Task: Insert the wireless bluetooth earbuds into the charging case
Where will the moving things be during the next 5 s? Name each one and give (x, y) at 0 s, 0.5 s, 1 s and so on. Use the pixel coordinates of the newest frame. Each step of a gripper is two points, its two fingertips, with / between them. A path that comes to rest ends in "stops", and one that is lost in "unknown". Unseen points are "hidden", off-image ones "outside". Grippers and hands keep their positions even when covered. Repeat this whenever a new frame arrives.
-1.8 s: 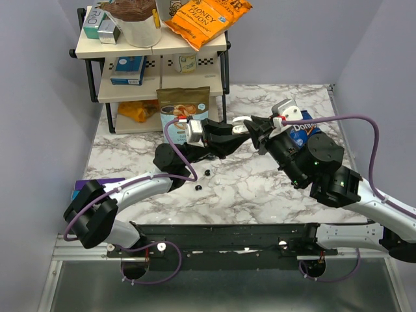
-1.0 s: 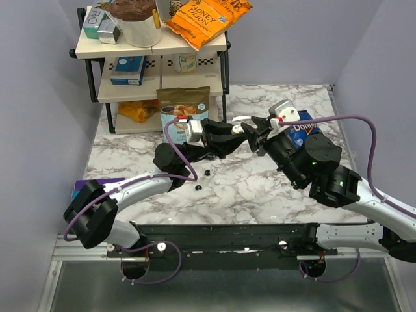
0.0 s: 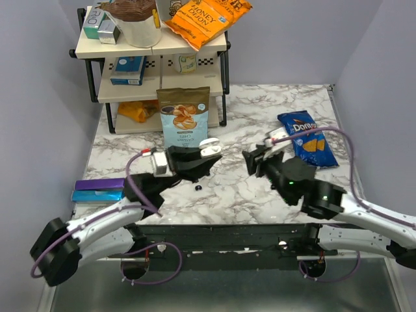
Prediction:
white charging case: (210, 148) (194, 161) (183, 171) (184, 172) stops
white earbud: (214, 150) (199, 162) (188, 172) (188, 173) (191, 173) stops
robot's left gripper: (218, 146)/(221, 152) (186, 169)/(189, 175) (189, 171)/(192, 176) (189, 172)/(193, 177) (193, 171)/(197, 177) stops
robot's right gripper: (244, 150)/(256, 144) (221, 181)/(231, 176) (217, 183)/(217, 183) (216, 184)/(216, 184) (227, 179)/(227, 179) (221, 180)/(221, 180) (219, 182)/(219, 182) (224, 177)/(224, 177) (228, 173)/(228, 173) (228, 174)/(228, 174) (221, 178)/(221, 178)

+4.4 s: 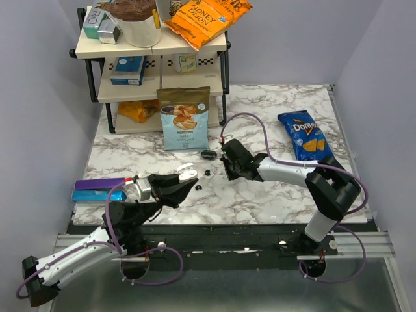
robot's right gripper: (229, 173)/(229, 173) (222, 178)/(222, 178) (220, 175)/(227, 171) (215, 170)/(225, 167) (218, 173)/(227, 170) (217, 173)/(225, 170) (218, 172)/(221, 170) (219, 171)/(220, 171) (217, 182)/(224, 178) (219, 205)/(219, 205) (217, 212)/(217, 212)

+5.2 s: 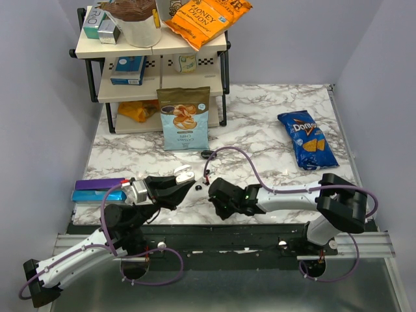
robot's right gripper: (218, 212)/(218, 212) (220, 201)/(220, 201) (224, 189)/(224, 189) (230, 196)/(230, 196) (228, 195)/(228, 195) (233, 204)/(233, 204) (232, 200)/(232, 200) (236, 203)/(236, 203) (243, 201)/(243, 201) (242, 201)/(242, 201) (237, 194)/(237, 194)

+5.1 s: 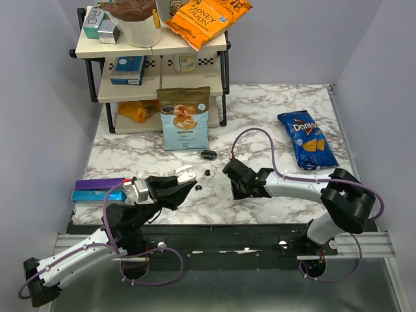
white charging case: (185, 174) (185, 174) (187, 174) (186, 174) (186, 175) (186, 175) (182, 171) (176, 168) stops
white earbud: (190, 175) (190, 175) (192, 175) (191, 175) (191, 176) (191, 176) (187, 172) (181, 169) stops
robot's left gripper: (193, 175)/(196, 180) (193, 175)/(196, 180) (193, 175)/(196, 180) (193, 175)/(196, 180) (193, 175)/(196, 180) (193, 175)/(196, 180) (188, 171)/(192, 176) (181, 167)/(185, 170) stops
robot's right gripper: (237, 194)/(237, 194) (237, 183)/(237, 183) (235, 199)/(235, 199) (228, 198)/(228, 198) (227, 185)/(227, 185) (221, 192)/(234, 193) (213, 192)/(226, 194) (216, 192)/(227, 194) (218, 195)/(225, 196) (219, 196)/(223, 197) (228, 192)/(232, 192)

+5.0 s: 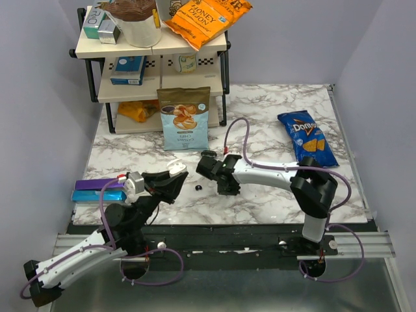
white charging case: (176, 168) (190, 150) (210, 131) (223, 118) stops
white earbud: (181, 168) (195, 151) (214, 132) (228, 120) hidden hidden hidden hidden hidden hidden hidden
white earbud: hidden hidden hidden (241, 112) (229, 113) (223, 115) (221, 115) (222, 115) (221, 116) (220, 118) (220, 120)
robot's left gripper: (183, 168)/(186, 171) (194, 151)/(199, 154) (220, 124)/(224, 129) (229, 117)/(233, 123) stops
robot's right gripper: (228, 192)/(232, 192) (244, 145)/(248, 145) (257, 120)/(260, 119) (238, 114)/(241, 111) (225, 113)/(229, 111) (222, 115)/(225, 112) (219, 116)/(222, 113) (220, 116)/(223, 113) (220, 116)/(223, 113) (217, 118)/(225, 112) (219, 117)/(231, 109)

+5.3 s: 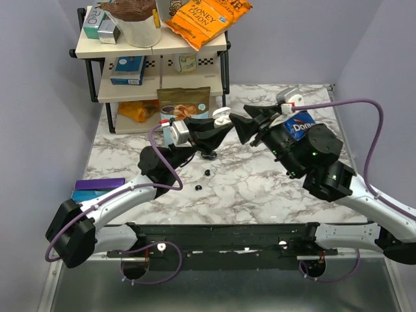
white charging case: (222, 118) (222, 135) (223, 148) (222, 149) (228, 155) (238, 162) hidden hidden (244, 165) stops
white earbud: (227, 119) (227, 137) (227, 150) hidden hidden hidden hidden hidden hidden hidden hidden
white earbud: (220, 121) (219, 138) (219, 151) hidden hidden hidden hidden hidden hidden hidden hidden
robot's left gripper: (229, 116)/(232, 122) (231, 136)/(234, 142) (229, 148)/(231, 155) (229, 148)/(230, 155) (229, 142)/(231, 148) (241, 164)/(244, 165) (246, 164)/(249, 164) (245, 165)/(249, 164) (231, 167)/(240, 167) (193, 152)/(212, 149) (198, 155)/(218, 155)
robot's right gripper: (230, 114)/(243, 106) (249, 98)/(249, 98) (233, 124)/(233, 124) (227, 136)/(227, 136) (241, 135)/(241, 135) (263, 149)/(268, 147) (264, 156)/(271, 154) (264, 156)/(271, 154) (263, 158)/(271, 156) (256, 163)/(264, 161) (254, 164)/(262, 162)

